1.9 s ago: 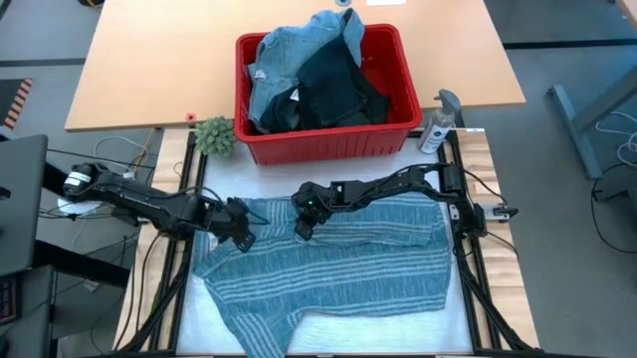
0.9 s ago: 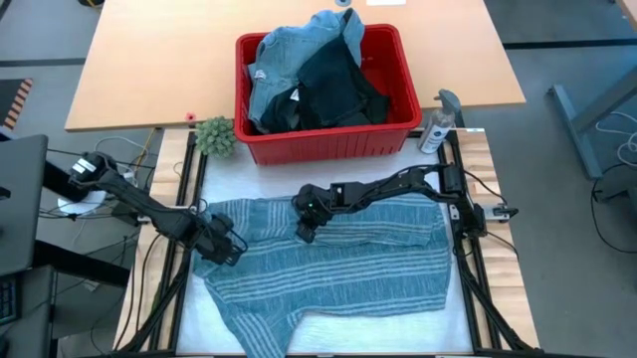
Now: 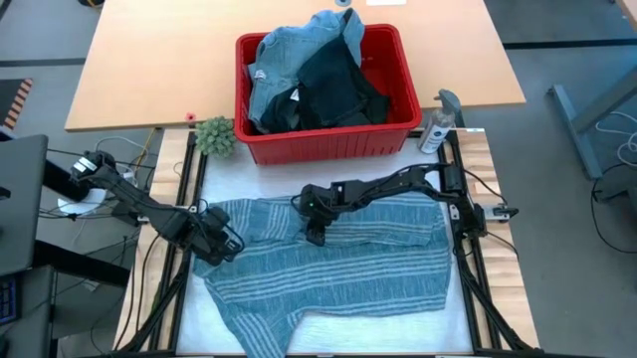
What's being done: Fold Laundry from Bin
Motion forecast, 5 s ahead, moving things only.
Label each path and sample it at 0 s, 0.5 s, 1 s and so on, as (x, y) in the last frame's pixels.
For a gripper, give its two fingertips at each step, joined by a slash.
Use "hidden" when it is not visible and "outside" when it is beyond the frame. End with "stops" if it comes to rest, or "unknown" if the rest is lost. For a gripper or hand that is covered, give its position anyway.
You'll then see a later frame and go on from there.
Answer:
robot's left gripper: (228, 238)/(228, 238) (252, 238)/(253, 240) (248, 229)/(252, 241) (248, 231)/(252, 242) (248, 241)/(248, 241) (243, 248)/(243, 248) (243, 248)/(243, 248) (243, 249)/(243, 249) (242, 252)/(242, 254) (232, 248)/(236, 259) (251, 228)/(255, 238)
robot's right gripper: (307, 233)/(309, 224) (304, 220)/(305, 209) (304, 219)/(305, 208) (304, 220)/(305, 208) (304, 221)/(305, 210) (298, 233)/(298, 220) (281, 237)/(281, 230) (284, 240)/(284, 239) (286, 249)/(286, 248) (289, 261)/(289, 260) (276, 240)/(276, 239)

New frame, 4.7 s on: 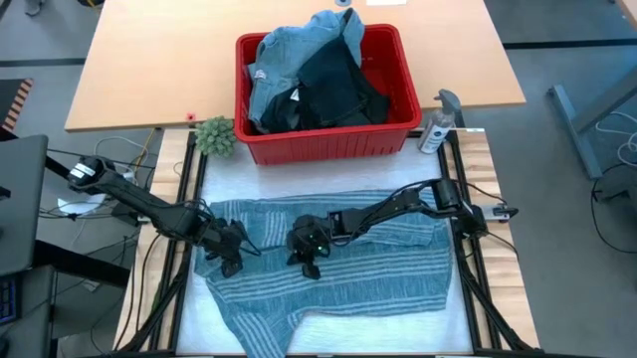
robot's left gripper: (239, 251)/(243, 262) (248, 220)/(254, 229) (253, 227)/(259, 235) (248, 227)/(254, 235) (245, 226)/(252, 234) (260, 246)/(260, 257) (256, 314)/(253, 330) (249, 349)/outside (250, 356)/outside (261, 350)/outside outside
robot's right gripper: (285, 261)/(285, 261) (276, 233)/(276, 232) (288, 230)/(288, 229) (295, 232)/(295, 232) (293, 217)/(293, 216) (341, 271)/(340, 269) (407, 296)/(406, 293) (425, 314)/(424, 297) (419, 317)/(418, 297) stops

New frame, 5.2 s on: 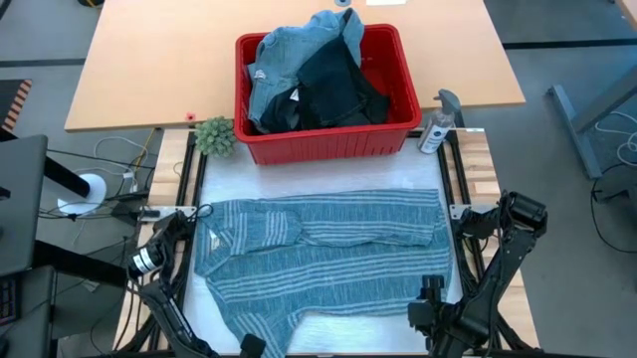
robot's left gripper: outside outside outside outside outside (266, 348)/(266, 348) outside outside outside outside outside
robot's right gripper: (419, 316)/(418, 297) (419, 316)/(419, 297) (418, 315)/(418, 296) (418, 315)/(418, 296) (418, 316)/(420, 297) (413, 326)/(413, 308) (416, 320)/(418, 302) (416, 320)/(418, 302) (415, 321)/(417, 303) (406, 316)/(411, 299) (402, 312)/(406, 295)

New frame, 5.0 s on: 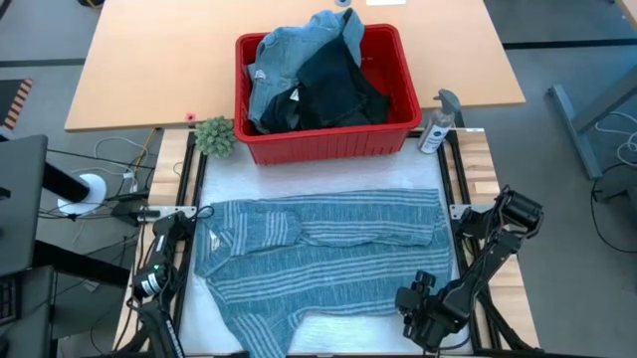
robot's left gripper: outside outside outside outside outside (276, 356)/outside outside (272, 356)/(272, 356) (272, 356)/(272, 356) (271, 348)/(271, 348) (274, 337)/(274, 337)
robot's right gripper: (402, 312)/(406, 295) (399, 308)/(403, 291) (400, 309)/(404, 292) (400, 309)/(405, 292) (401, 309)/(404, 292) (401, 310)/(405, 293) (398, 316)/(401, 298) (419, 316)/(420, 297) (430, 315)/(433, 300) (430, 311)/(430, 311) (433, 305)/(433, 305)

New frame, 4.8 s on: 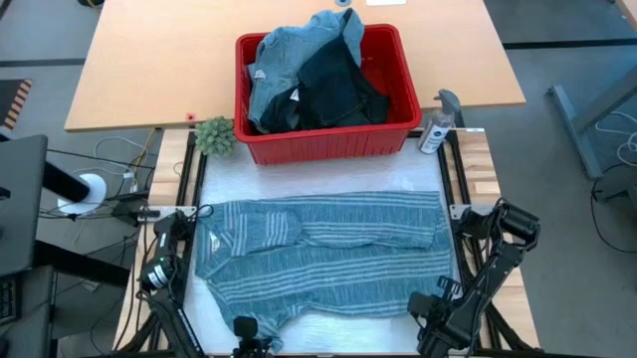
blue striped shirt: (317, 260) (317, 258) (317, 256) (317, 250) (317, 242) (318, 238) stops
robot's left gripper: (272, 341)/(272, 341) (276, 335)/(276, 335) (279, 312)/(279, 312) (277, 283)/(277, 283) (263, 245)/(263, 245) (255, 213)/(255, 213) (256, 206)/(256, 206) (260, 207)/(260, 207) (260, 198)/(260, 198) (266, 195)/(266, 195) (268, 192)/(271, 198)
robot's right gripper: (434, 304)/(434, 304) (430, 300)/(430, 300) (426, 279)/(426, 279) (430, 258)/(430, 258) (424, 243)/(424, 243) (422, 231)/(422, 231) (422, 216)/(422, 216) (429, 220)/(429, 220) (428, 218)/(428, 218) (421, 220)/(424, 217) (407, 223)/(415, 214)

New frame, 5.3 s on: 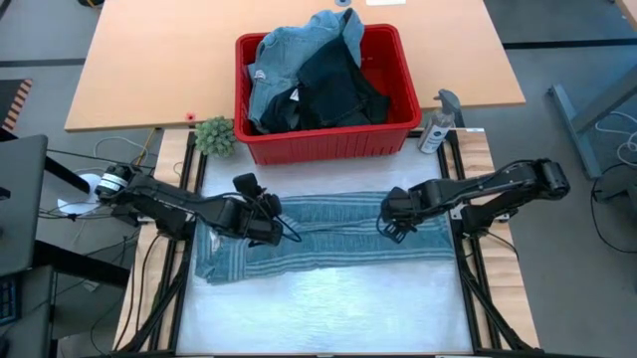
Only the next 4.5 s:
robot's left gripper: (267, 188)/(271, 198) (257, 216)/(262, 226) (249, 244)/(253, 254) (242, 248)/(246, 258) (240, 249)/(244, 258) (240, 247)/(245, 257) (241, 245)/(246, 255) (241, 245)/(246, 255) (241, 246)/(246, 255) (239, 241)/(245, 250)
robot's right gripper: (396, 224)/(403, 216) (373, 233)/(376, 222) (322, 230)/(323, 218) (275, 249)/(272, 237) (268, 243)/(266, 232) (269, 245)/(267, 234) (273, 235)/(273, 235) (273, 235)/(273, 235) (280, 253)/(280, 253) (283, 254)/(283, 253)

